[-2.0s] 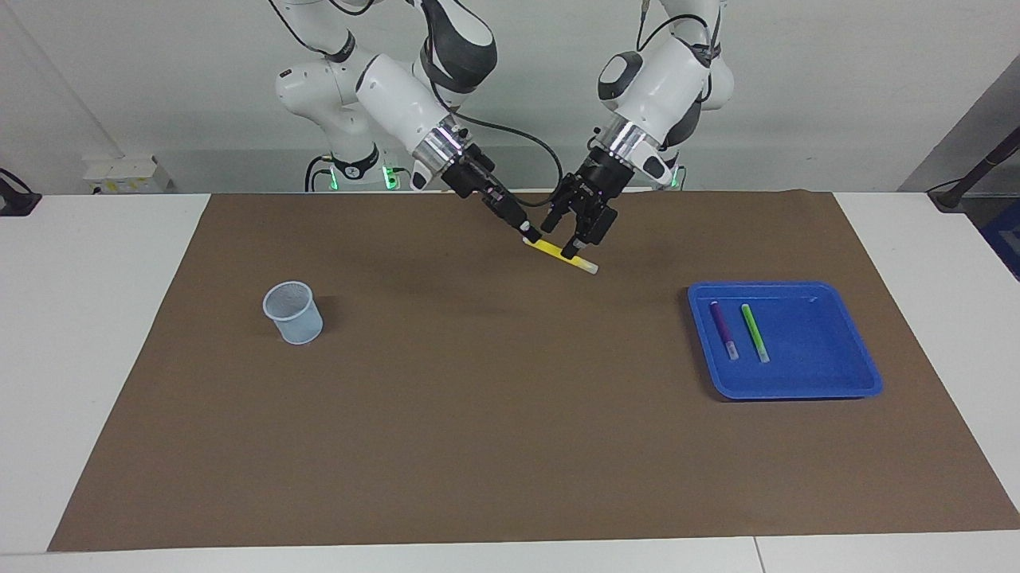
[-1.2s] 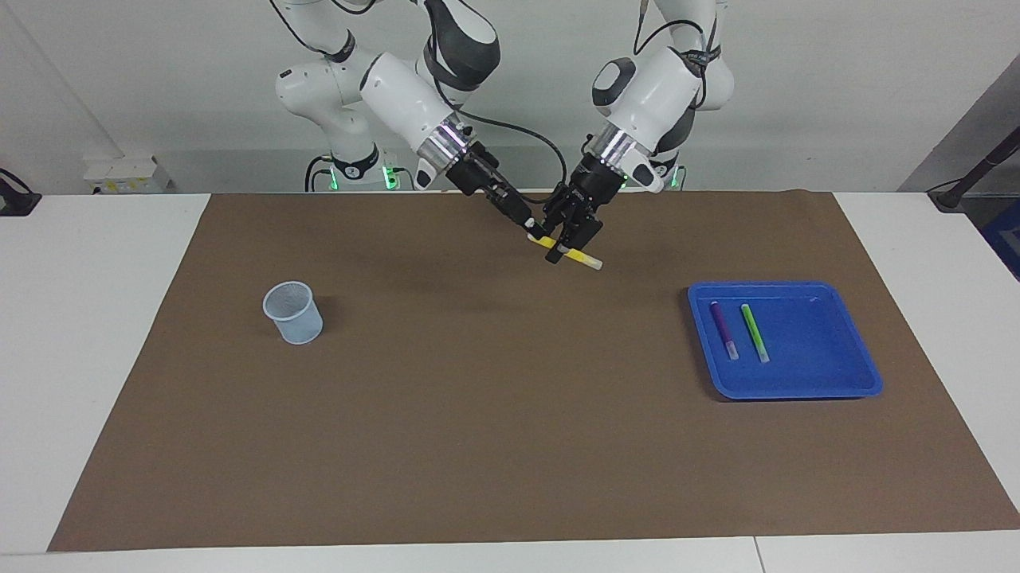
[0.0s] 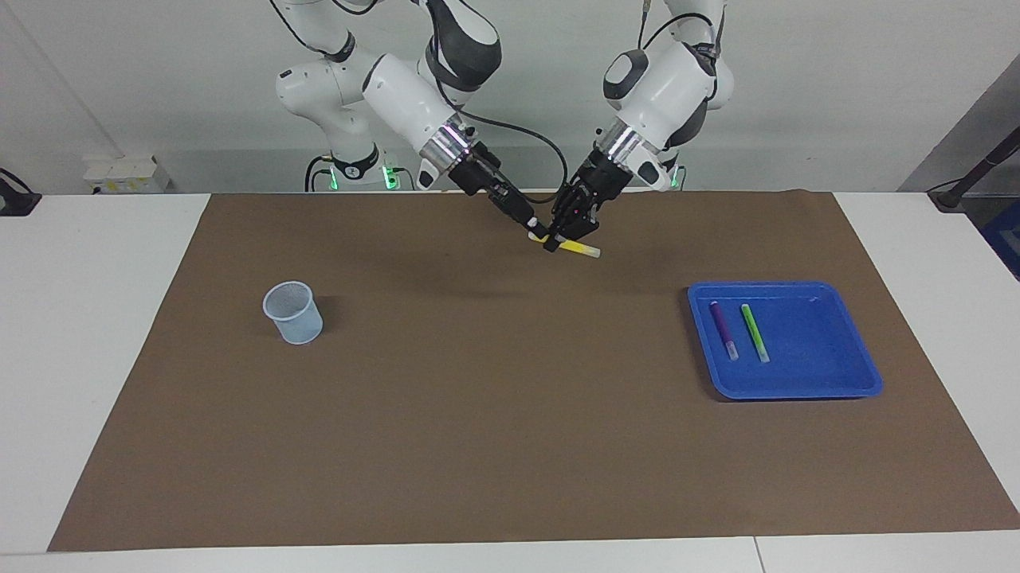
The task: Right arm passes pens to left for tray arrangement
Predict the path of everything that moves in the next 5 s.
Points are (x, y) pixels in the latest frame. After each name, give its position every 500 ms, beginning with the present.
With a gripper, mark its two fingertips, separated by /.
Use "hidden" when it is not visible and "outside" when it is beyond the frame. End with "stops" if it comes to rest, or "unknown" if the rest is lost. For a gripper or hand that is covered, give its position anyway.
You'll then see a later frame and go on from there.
yellow pen: (564, 245) (570, 245) (622, 242) (692, 237) (766, 234) (800, 251) (805, 282) (802, 306) (802, 324) (802, 335) (800, 339)
robot's left gripper: (549, 249)/(546, 244) (561, 248)/(560, 243) (602, 240)/(605, 236) (693, 227)/(700, 224) (757, 222)/(765, 221) (783, 233)/(792, 232) (789, 269)/(798, 268) (786, 298)/(794, 298) (789, 320)/(797, 319) (791, 328)/(799, 327) (777, 332)/(811, 327)
robot's right gripper: (542, 234)/(546, 235) (532, 227)/(546, 229) (476, 231)/(512, 227) (399, 228)/(443, 219) (344, 214)/(393, 207) (334, 214)/(384, 205) (304, 220)/(359, 213) (305, 230)/(361, 223) (316, 229)/(371, 221) (299, 231)/(356, 225) (288, 233)/(344, 228)

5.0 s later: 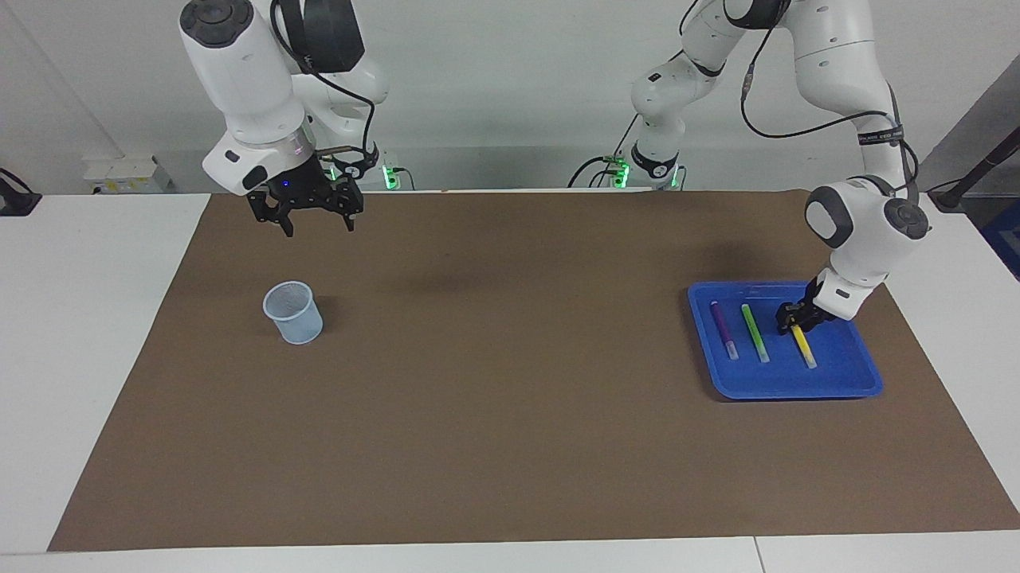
robot's left gripper: (777, 332)/(812, 327) (782, 333)/(820, 327) (787, 313)/(833, 310) (788, 287)/(840, 284) (791, 255)/(845, 250) (793, 213)/(847, 207) (757, 199)/(811, 198) (787, 217)/(841, 214) (781, 225)/(834, 221) stops
robot's right gripper: (287, 233)/(343, 228) (244, 234)/(301, 234) (236, 235)/(292, 235) stops

